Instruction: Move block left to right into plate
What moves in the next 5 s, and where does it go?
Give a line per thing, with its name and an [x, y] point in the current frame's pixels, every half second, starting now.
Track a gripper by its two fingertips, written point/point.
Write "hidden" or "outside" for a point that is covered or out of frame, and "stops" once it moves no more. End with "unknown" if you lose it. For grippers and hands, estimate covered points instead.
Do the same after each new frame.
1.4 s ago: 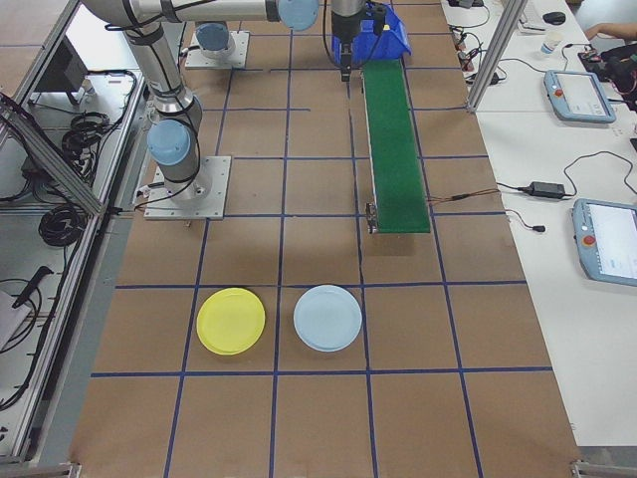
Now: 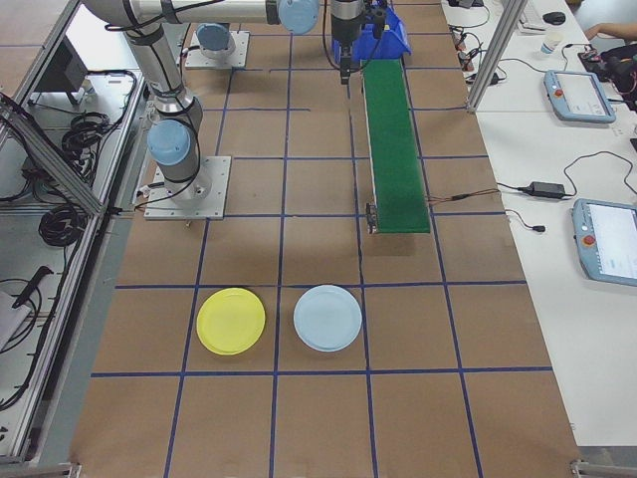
purple block: hidden hidden hidden hidden [377, 62] [379, 65] [382, 72] [383, 78] [383, 84] [385, 90] [385, 96]
robot's left gripper: [356, 36]/[357, 42] [362, 34]/[362, 35] outside [377, 7]/[377, 8] [384, 46]/[381, 56] [384, 49]/[381, 62] [388, 19]/[387, 31] [383, 1]/[386, 10] [385, 15]/[390, 25] [384, 29]/[389, 37] [385, 36]/[387, 40]

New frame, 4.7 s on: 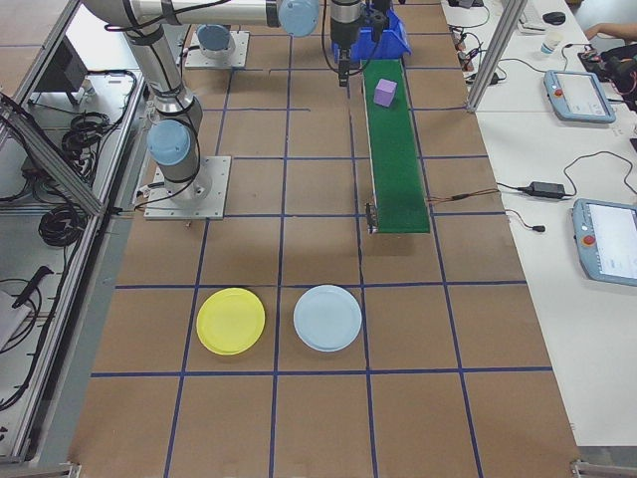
purple block: [385, 93] [386, 99] [387, 105] [388, 111] [389, 117] [390, 124] [390, 130] [392, 138] [393, 145] [393, 152] [394, 159]
yellow block: hidden hidden [390, 11] [380, 41] [379, 52] [378, 62] [377, 72] [379, 78] [380, 85] hidden hidden
robot's left gripper: [383, 38]/[386, 42] [390, 21]/[391, 25] [397, 0]/[397, 4] [384, 40]/[382, 45] [381, 50]/[376, 60] [382, 30]/[377, 42] outside outside outside stops
robot's right gripper: [345, 64]/[344, 85] [344, 64]/[344, 86] [344, 65]/[343, 86] [344, 66]/[343, 87] [344, 66]/[343, 87] [344, 66]/[343, 87] [344, 66]/[343, 87] [350, 68]/[349, 89] [376, 96]/[371, 118] [411, 127]/[400, 148] [419, 149]/[407, 170]

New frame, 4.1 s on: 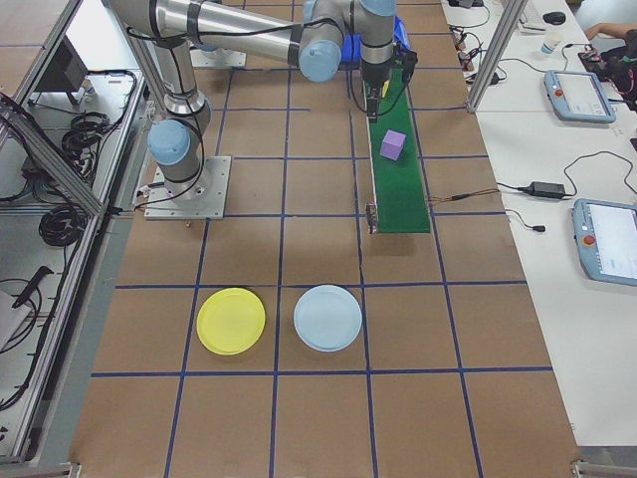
purple block: [393, 145] [394, 153] [394, 160] [395, 167] [397, 174] [399, 181] [401, 205] [377, 253] [338, 306] [317, 316] [312, 318]
yellow block: [380, 86] hidden hidden hidden hidden hidden [385, 122] [386, 126] [386, 133] [387, 139] [388, 146]
robot's right gripper: [380, 100]/[374, 122] [413, 130]/[402, 152] [419, 150]/[407, 171] [413, 157]/[400, 177] [405, 164]/[392, 182] [396, 179]/[391, 186] [402, 192]/[397, 199] [386, 245]/[380, 252] [337, 293]/[323, 310] [324, 303]/[303, 329] [364, 256]/[348, 284]

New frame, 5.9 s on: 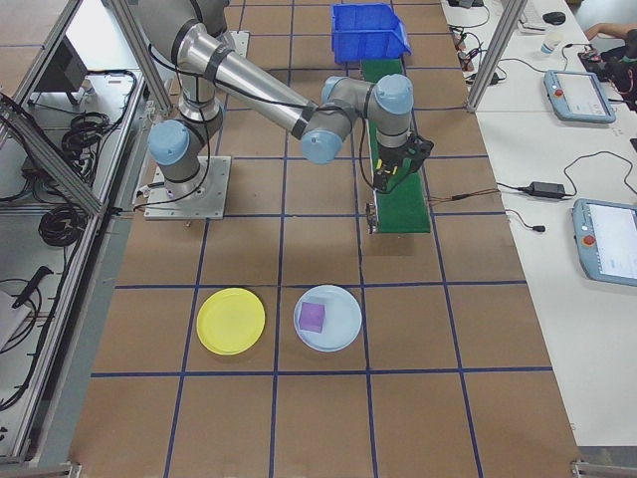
yellow block: [389, 159] [391, 168] [392, 174] [393, 180] [394, 184] [393, 187] [369, 209] [309, 257] [258, 298] [248, 304] [238, 310]
robot's right gripper: [400, 167]/[384, 190] [399, 165]/[383, 187] [405, 162]/[388, 184] [411, 163]/[396, 185] [405, 178]/[393, 194] [398, 184]/[392, 193] [386, 193]/[378, 202] [342, 242]/[331, 253] [266, 291]/[251, 301] [240, 306]/[213, 321] [242, 307]/[213, 324]

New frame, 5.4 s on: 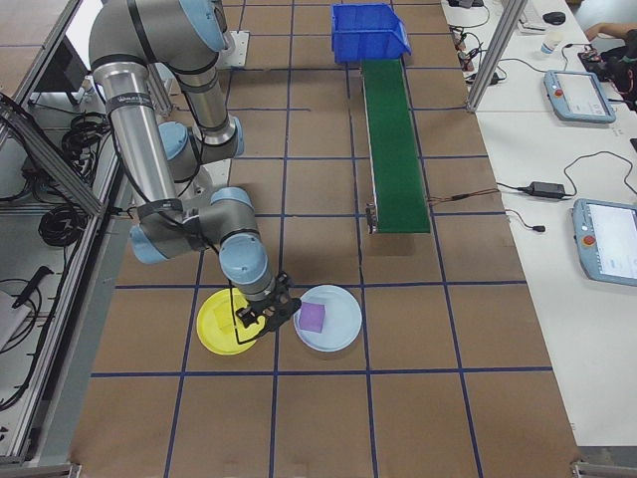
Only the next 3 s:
robot's right gripper: [282, 298]/[254, 321] [344, 233]/[328, 262] [364, 162]/[359, 190] [366, 114]/[368, 141] [362, 77]/[361, 101] [359, 53]/[351, 75] [362, 49]/[353, 70]

